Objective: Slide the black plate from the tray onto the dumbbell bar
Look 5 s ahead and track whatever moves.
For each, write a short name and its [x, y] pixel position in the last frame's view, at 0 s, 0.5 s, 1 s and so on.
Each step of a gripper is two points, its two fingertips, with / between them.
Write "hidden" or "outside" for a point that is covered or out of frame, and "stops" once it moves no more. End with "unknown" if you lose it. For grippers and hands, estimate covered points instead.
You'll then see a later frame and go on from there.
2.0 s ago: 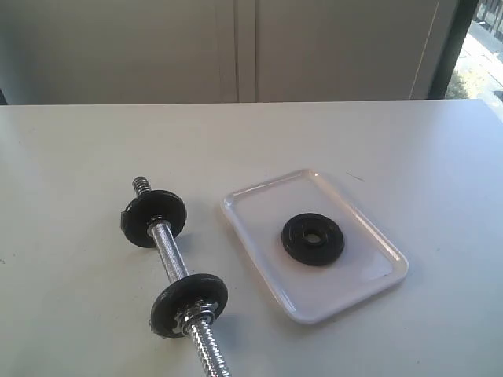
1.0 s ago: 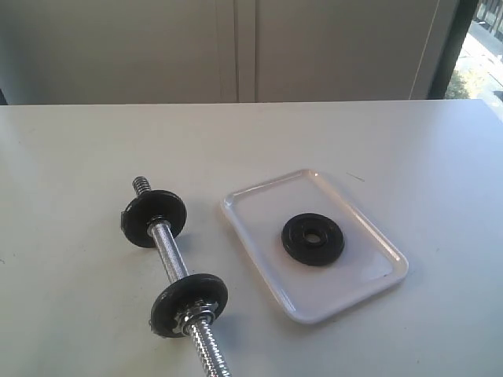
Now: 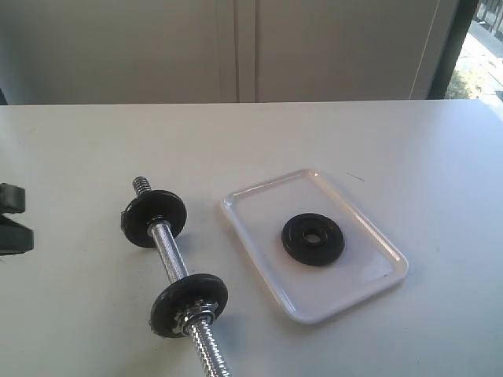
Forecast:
chrome dumbbell with black plates: [177, 272] [177, 272] [177, 272] [177, 272] [177, 272] [175, 272] [168, 275] [159, 285] [151, 291] [149, 291] [145, 283]
robot's left gripper: [22, 242]/[25, 241] [140, 227]/[146, 224] [131, 250]/[179, 216] [134, 246]/[180, 212] [151, 272]/[197, 238] [155, 273]/[192, 244] [166, 268]/[186, 253] [165, 283]/[188, 276] [162, 288]/[185, 284] [161, 288]/[184, 286] [160, 266]/[183, 268]

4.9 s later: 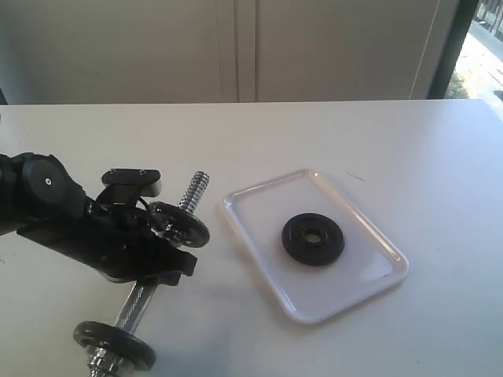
robot's left gripper: [160, 273]/[182, 274] [161, 263]/[183, 265] stops
robot's right gripper: outside outside [398, 212]/[398, 212] [354, 201]/[354, 201] [311, 216]/[345, 195] [292, 216]/[350, 189] [287, 230]/[342, 204] [283, 235]/[337, 210] [294, 232]/[352, 210] [285, 237]/[343, 217] [285, 251]/[339, 227]

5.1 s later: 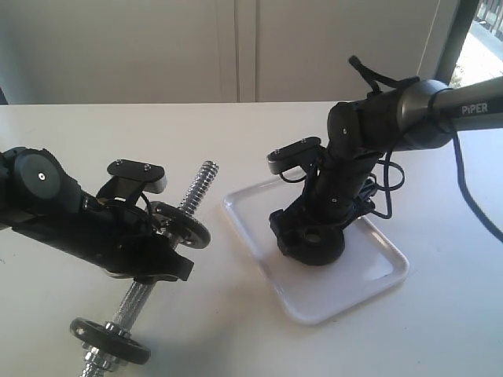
black weight plate: [313, 239] [318, 240] [311, 226] [288, 181] [265, 136] [249, 132] [238, 138] [229, 149] [232, 150] [238, 156] [238, 161]
robot's right gripper: [285, 252]/[338, 228] [290, 257]/[339, 234] [290, 245]/[341, 222] [272, 184]/[327, 167] [230, 127]/[285, 130] [216, 110]/[262, 132] [208, 134]/[254, 155] [197, 148]/[242, 170] [202, 133]/[246, 158] [209, 146]/[255, 167] [210, 147]/[256, 171]

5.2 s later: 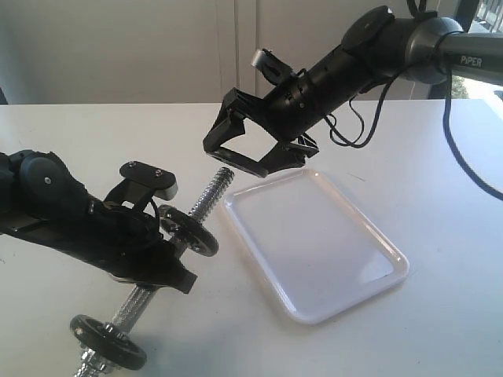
black weight plate: [237, 162] [228, 166] [228, 166] [228, 167] [229, 170] [228, 173] [225, 175] [221, 176] [221, 176] [220, 177] [217, 178]
robot's right gripper: [207, 148]/[254, 172] [200, 149]/[245, 178] [198, 152]/[243, 182] [198, 151]/[243, 181] [201, 155]/[247, 184] [199, 156]/[243, 186] [193, 159]/[238, 190] [190, 160]/[235, 190] [190, 161]/[236, 190] [189, 161]/[235, 191] [183, 165]/[230, 192]

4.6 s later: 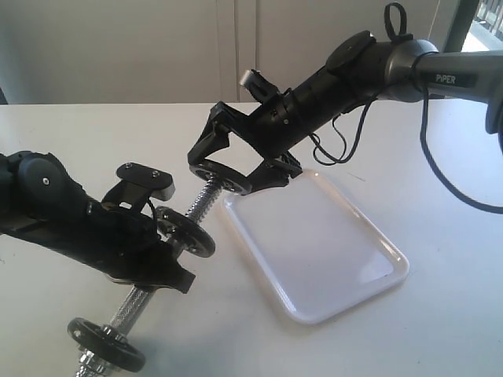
black weight plate: [220, 177] [217, 178] [214, 178] [210, 176] [209, 175] [208, 172] [204, 168] [196, 169] [191, 180] [189, 188] [186, 191]
chrome dumbbell with black plates: [147, 284] [145, 285] [145, 286] [145, 285] [145, 285] [147, 283] [149, 279] [150, 273] stops
robot's left gripper: [167, 270]/[187, 277] [165, 271]/[185, 279] [165, 271]/[186, 278] [165, 270]/[186, 275] [164, 270]/[186, 275] [165, 268]/[187, 272] [166, 264]/[188, 268] [166, 255]/[188, 257] stops
robot's right gripper: [187, 163]/[234, 192] [182, 165]/[230, 193] [181, 164]/[229, 193] [177, 161]/[225, 191] [176, 161]/[224, 190] [176, 157]/[224, 187] [170, 154]/[218, 178] [163, 151]/[212, 179] [156, 166]/[207, 195] [155, 171]/[206, 200] [153, 169]/[209, 201]

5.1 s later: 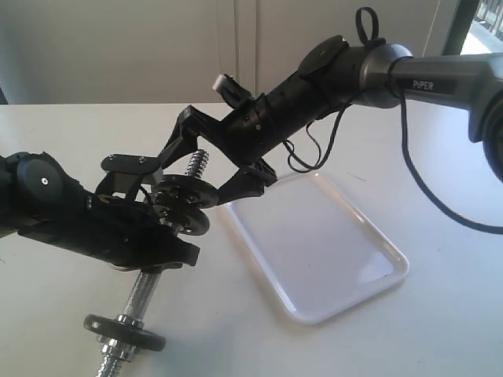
black weight plate: [186, 192] [187, 208] [180, 208] [168, 200] [165, 212] [173, 212] [203, 207] [211, 207] [200, 207] [182, 209] [163, 212]
chrome dumbbell with black plates: [150, 271] [150, 277] [153, 275] [157, 269] [158, 275] [167, 273] [196, 268] [207, 267] [196, 269] [174, 270] [159, 272]
robot's left gripper: [166, 253]/[188, 256] [166, 262]/[188, 265] [166, 257]/[189, 257] [166, 248]/[188, 241] [165, 259]/[187, 250] [162, 246]/[196, 230] [161, 236]/[199, 220] [161, 235]/[199, 221] [144, 220]/[147, 219] [102, 218]/[105, 217] [79, 220]/[82, 220]
robot's right gripper: [158, 165]/[212, 198] [184, 147]/[232, 183] [232, 167]/[233, 167] [245, 163]/[245, 163] [249, 161]/[249, 161] [250, 154]/[250, 154] [254, 170]/[254, 170] [291, 145]/[292, 145] [240, 173]/[240, 173] [163, 245]/[198, 236] [138, 272]/[170, 266]

